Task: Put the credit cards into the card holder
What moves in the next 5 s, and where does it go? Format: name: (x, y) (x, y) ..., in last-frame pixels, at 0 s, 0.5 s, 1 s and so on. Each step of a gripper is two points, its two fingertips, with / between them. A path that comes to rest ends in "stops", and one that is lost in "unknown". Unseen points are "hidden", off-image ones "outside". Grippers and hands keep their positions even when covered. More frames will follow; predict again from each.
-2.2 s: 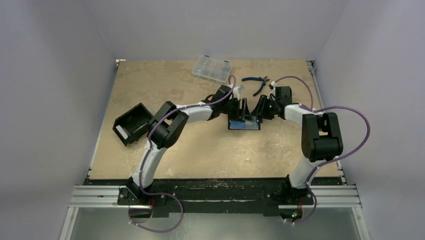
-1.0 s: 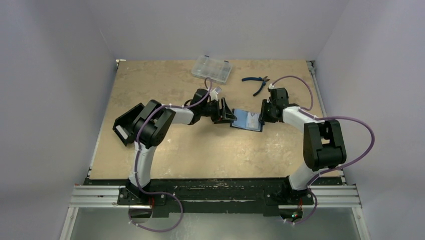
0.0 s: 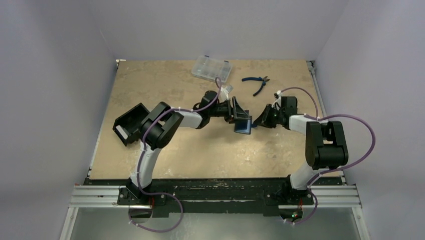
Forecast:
robot's left gripper: (246, 120)/(250, 117) (246, 124)/(248, 122) (244, 126)/(246, 125) (245, 125)/(247, 123) (238, 124)/(239, 124) stops

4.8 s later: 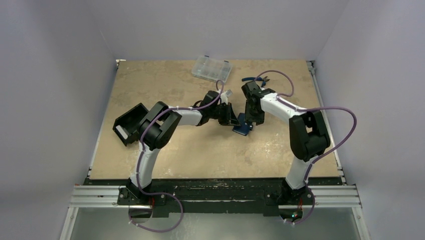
robot's left gripper: (240, 125)/(240, 125) (240, 125)/(240, 125) (240, 125)/(241, 125) (241, 126)/(242, 126) (241, 126)/(242, 126) (242, 126)/(242, 126) (243, 127)/(243, 127) (239, 116)/(239, 115) stops
robot's right gripper: (250, 123)/(257, 124) (253, 126)/(257, 126) (255, 125)/(255, 125) (253, 121)/(253, 121) (249, 121)/(249, 121) (248, 120)/(248, 120) (247, 119)/(247, 120) (244, 119)/(246, 119) (244, 119)/(245, 119) (244, 120)/(244, 120) (244, 113)/(249, 113)

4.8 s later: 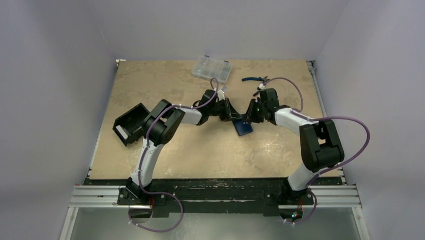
robot's left gripper: (241, 118)/(241, 118) (241, 118)/(242, 118) (241, 118)/(242, 118) (241, 118)/(242, 118) (241, 118)/(242, 118) (241, 118)/(242, 118) (241, 118)/(242, 118) (241, 118)/(242, 118) (241, 118)/(241, 118) (241, 119)/(242, 118) (236, 102)/(241, 99)
robot's right gripper: (243, 118)/(246, 119) (242, 119)/(248, 117) (243, 123)/(248, 122) (244, 122)/(248, 121) (246, 120)/(246, 120) (245, 120)/(245, 120) (245, 122)/(245, 122) (244, 122)/(244, 122) (241, 123)/(241, 123) (238, 118)/(240, 118) (246, 113)/(257, 113)

